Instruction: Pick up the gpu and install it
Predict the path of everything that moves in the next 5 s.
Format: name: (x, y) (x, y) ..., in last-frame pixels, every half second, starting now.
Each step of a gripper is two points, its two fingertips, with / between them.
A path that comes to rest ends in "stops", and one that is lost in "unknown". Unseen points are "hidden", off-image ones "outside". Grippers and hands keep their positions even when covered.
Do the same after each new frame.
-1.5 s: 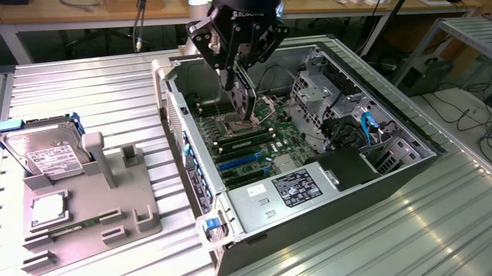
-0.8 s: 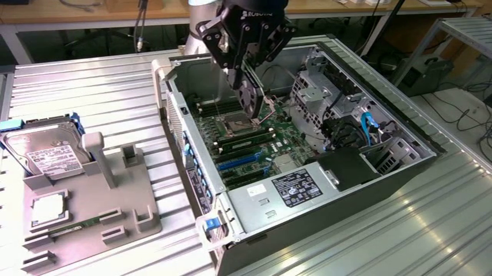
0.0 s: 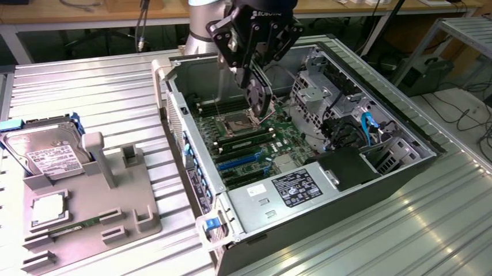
graphics card with black fan: (249, 76) (254, 75) (258, 74) (263, 73) (268, 72) (273, 71) (277, 70) stops
gripper: (253, 82)/(243, 84) (258, 81)/(248, 83) (262, 81)/(252, 83) (267, 80)/(257, 82) (272, 79)/(262, 81) (276, 79)/(267, 80) (281, 78)/(272, 79) stops

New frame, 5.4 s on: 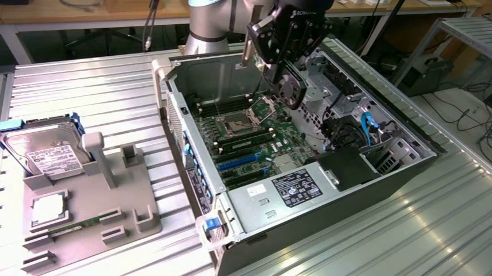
graphics card with black fan: (279, 69) (279, 69) (279, 68) (278, 68) (278, 68) (277, 68) (275, 68) (271, 68) stops

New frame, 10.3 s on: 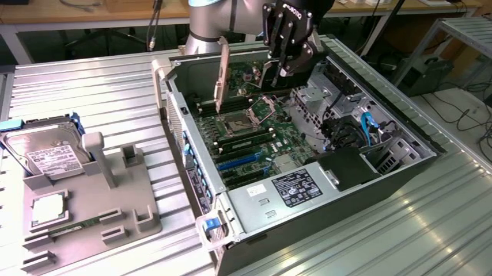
graphics card with black fan: (264, 75) (265, 76) (265, 78) (265, 80) (264, 84) (262, 87) (261, 90) (261, 92) (261, 94) stops
gripper: (272, 77)/(278, 84) (272, 78)/(278, 85) (272, 78)/(279, 85) (271, 80)/(278, 87) (271, 83)/(276, 90) (269, 88)/(275, 95) (269, 90)/(274, 96) (268, 92)/(274, 98) (267, 95)/(273, 102) stops

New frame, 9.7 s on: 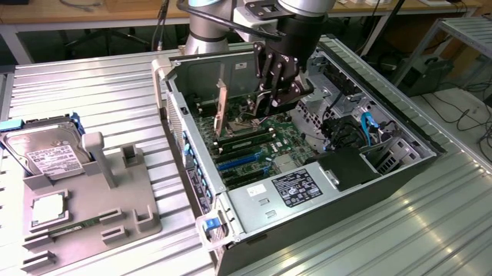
graphics card with black fan: (258, 106) (258, 107) (258, 108) (258, 108) (258, 109) (258, 110) (257, 112) (257, 113) (255, 117) (254, 121) (253, 124)
gripper: (265, 105)/(270, 112) (265, 106)/(270, 113) (265, 107)/(270, 113) (264, 107)/(270, 114) (264, 108)/(269, 114) (264, 109)/(269, 115) (264, 110)/(269, 116) (263, 112)/(268, 119) (263, 115)/(267, 122) (263, 119)/(267, 125) (262, 122)/(266, 129)

